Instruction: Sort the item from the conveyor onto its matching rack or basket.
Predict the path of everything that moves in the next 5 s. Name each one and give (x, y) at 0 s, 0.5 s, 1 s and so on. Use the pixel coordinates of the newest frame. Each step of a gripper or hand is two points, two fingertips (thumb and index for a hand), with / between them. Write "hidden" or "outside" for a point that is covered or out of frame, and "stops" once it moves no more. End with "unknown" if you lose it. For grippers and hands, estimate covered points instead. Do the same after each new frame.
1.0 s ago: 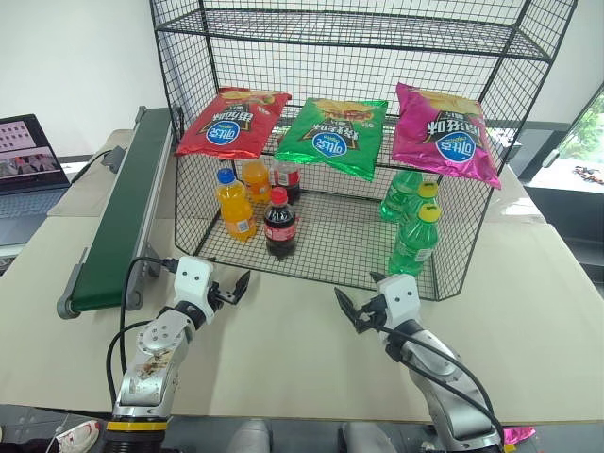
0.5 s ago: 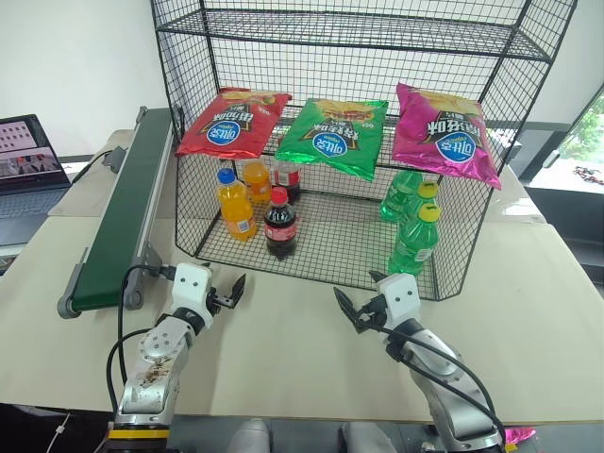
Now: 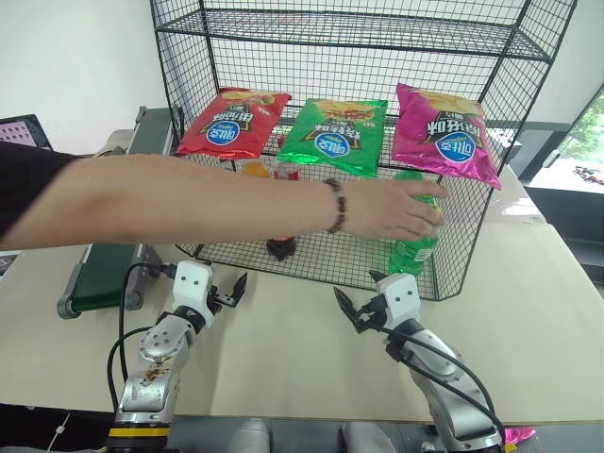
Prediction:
green soda bottle with yellow cap: (414, 243) (360, 192) (75, 76) (130, 94) (129, 110) (123, 127) (111, 151) (99, 177) (80, 212) (72, 239) (189, 238)
left gripper: (210, 261)/(247, 272) (212, 259)/(248, 270) (211, 260)/(248, 271) (211, 260)/(247, 272) (131, 236)/(177, 242) (59, 246)/(108, 237) (49, 240)/(98, 229) (50, 232)/(99, 223) (46, 226)/(96, 218) (55, 231)/(100, 224) (179, 229)/(219, 241)
right gripper: (334, 287)/(369, 272) (334, 287)/(369, 271) (332, 284)/(367, 269) (332, 284)/(367, 269) (309, 270)/(338, 240) (255, 250)/(271, 201) (240, 244)/(252, 190) (240, 246)/(249, 186) (243, 242)/(250, 183) (243, 234)/(255, 177) (306, 280)/(328, 240)
human hand: (429, 195)/(448, 193) (363, 157)/(387, 154) (64, 21)/(78, 44) (133, 47)/(139, 70) outside outside outside outside outside outside outside

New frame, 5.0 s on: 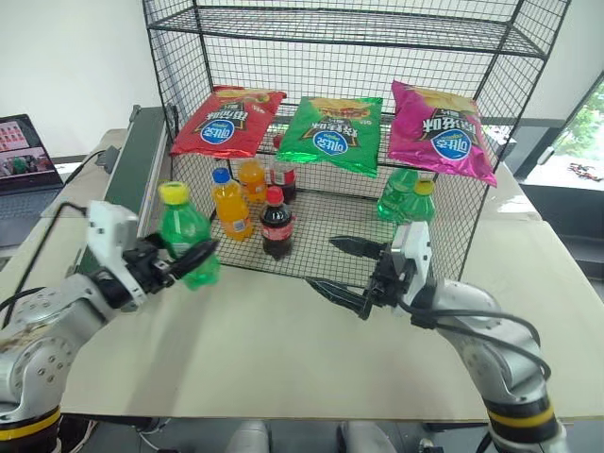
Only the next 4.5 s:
green soda bottle with yellow cap: (189, 238) (258, 243) (306, 254) (310, 260) (307, 292) (380, 243) (396, 246) (403, 238) (406, 241) (409, 244)
left gripper: (179, 229)/(219, 241) (259, 233)/(286, 254) (311, 243)/(332, 269) (316, 248)/(335, 275) (308, 244)/(321, 276) (295, 250)/(305, 292) (312, 250)/(326, 293) (311, 254)/(325, 296) (309, 258)/(323, 300) (307, 262)/(322, 303)
right gripper: (306, 280)/(328, 240) (308, 289)/(331, 251) (293, 297)/(313, 261) (289, 293)/(310, 267) (286, 324)/(308, 294) (353, 259)/(391, 244) (374, 254)/(412, 248) (380, 248)/(421, 243) (383, 254)/(425, 248) (385, 259)/(429, 252)

